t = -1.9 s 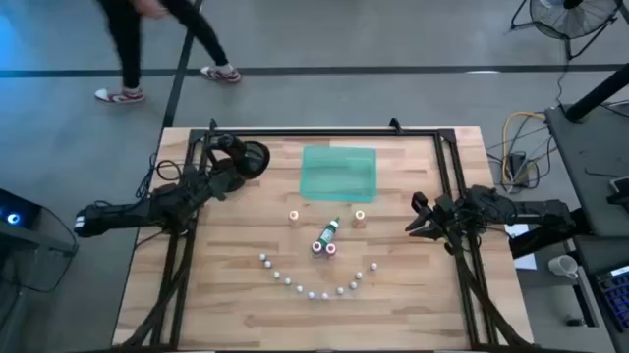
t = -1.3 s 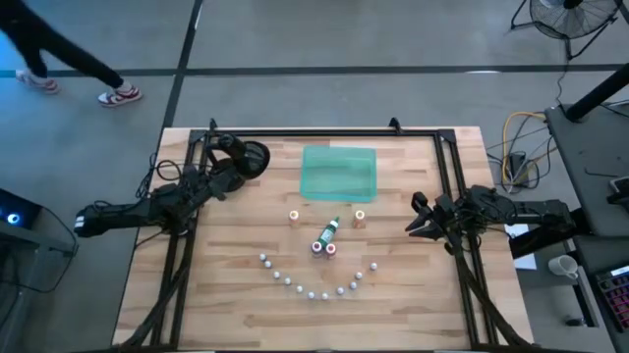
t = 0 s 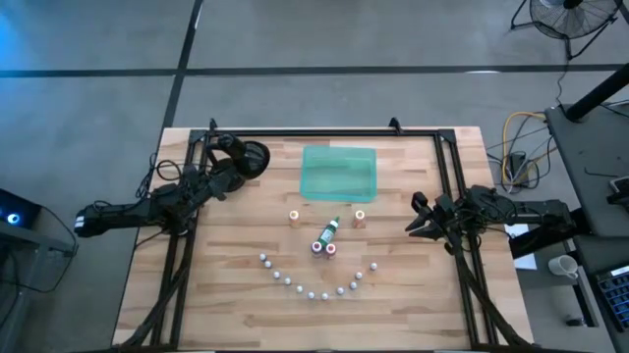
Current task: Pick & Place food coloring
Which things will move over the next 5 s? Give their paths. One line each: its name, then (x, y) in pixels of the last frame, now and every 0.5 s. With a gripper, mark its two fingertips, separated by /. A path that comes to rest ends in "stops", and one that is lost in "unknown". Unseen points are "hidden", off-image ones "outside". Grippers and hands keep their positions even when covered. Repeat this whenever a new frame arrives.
robot's right gripper: (409, 235)/(406, 231) (409, 235)/(406, 231) (409, 235)/(406, 231) (408, 234)/(405, 230) (402, 218)/(400, 214) (412, 183)/(411, 181) (419, 170)/(417, 169) (409, 174)/(406, 174) (394, 190)/(395, 185) (391, 206)/(394, 195) (379, 206)/(385, 196)

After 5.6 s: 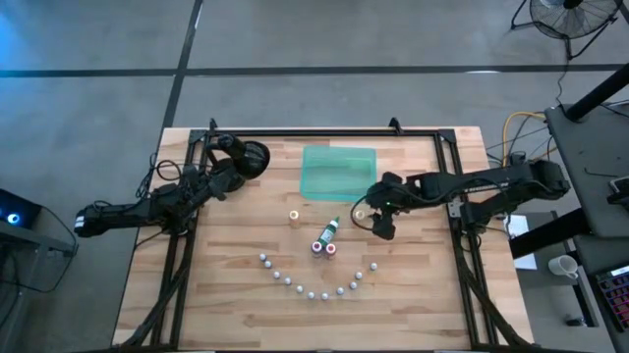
orange food coloring bottle: (359, 220) (359, 220) (359, 220) (359, 220) (359, 220) (359, 220) (358, 206) hidden hidden hidden (365, 187)
robot's right gripper: (369, 217)/(371, 203) (366, 222)/(366, 208) (362, 222)/(362, 208) (359, 223)/(359, 210) (358, 221)/(358, 212) (358, 220)/(358, 213) (359, 202)/(361, 195) (365, 175)/(367, 170) (364, 187)/(366, 181) (366, 190)/(370, 180) (361, 177)/(366, 163)

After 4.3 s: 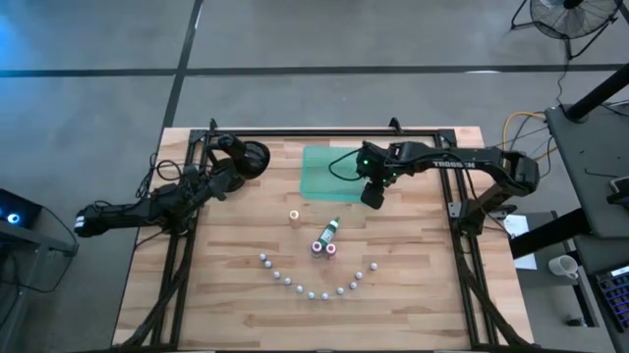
robot's left gripper: (235, 168)/(237, 169) (235, 168)/(237, 169) (233, 166)/(235, 167) (228, 160)/(227, 158) (240, 163)/(240, 164) (275, 177)/(278, 181) (291, 190)/(292, 195) (294, 206)/(294, 211) (291, 197)/(292, 202) (298, 196)/(299, 201) (295, 196)/(295, 208)
robot's right gripper: (367, 190)/(370, 182) (366, 185)/(371, 173) (351, 165)/(357, 152) (351, 168)/(358, 155) (352, 168)/(358, 155) (355, 170)/(360, 157) (364, 177)/(371, 165) stops

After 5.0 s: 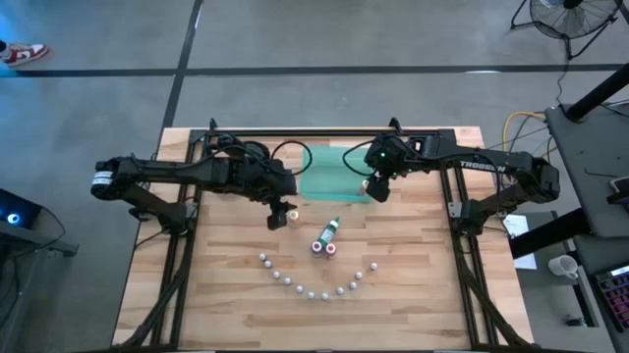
yellow food coloring bottle: (294, 220) (294, 220) (294, 220) (294, 220) (294, 220) (296, 207) hidden hidden hidden hidden hidden
robot's left gripper: (295, 196)/(296, 207) (292, 205)/(291, 216) (294, 209)/(293, 220) (296, 209)/(295, 221) (297, 212)/(296, 220) (297, 205)/(297, 211) (305, 157)/(307, 162) (313, 143)/(315, 148) (310, 145)/(312, 149) (310, 145)/(313, 151) (309, 135)/(312, 142)

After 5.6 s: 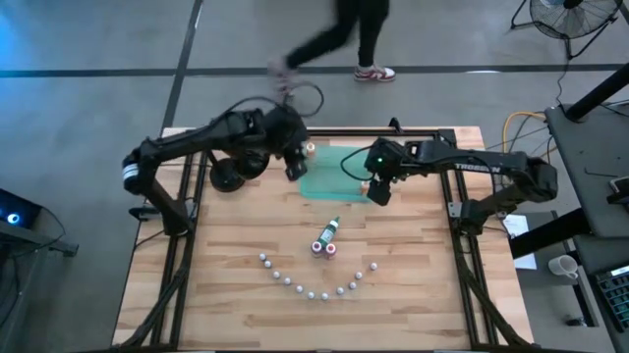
robot's left gripper: (302, 154)/(305, 162) (308, 211)/(307, 219) (313, 232)/(312, 241) (312, 243)/(312, 251) (316, 245)/(316, 253) (319, 241)/(320, 249) (319, 239)/(320, 252) (325, 242)/(324, 255) (324, 241)/(324, 252) (319, 242)/(319, 248) (328, 195)/(330, 201)

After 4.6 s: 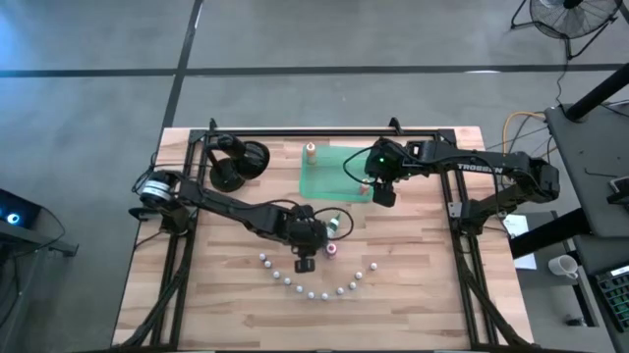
robot's left gripper: (319, 238)/(320, 245) (330, 179)/(332, 185) (325, 130)/(329, 134) (324, 135)/(327, 140) (326, 145)/(329, 150) (326, 142)/(329, 148) (327, 142)/(329, 148) (325, 146)/(327, 152) (328, 142)/(330, 148) (330, 136)/(334, 145) (331, 153)/(332, 162)
robot's right gripper: (371, 185)/(373, 172) (381, 174)/(386, 160) (385, 170)/(392, 157) (377, 166)/(386, 155) (371, 165)/(381, 155) stops

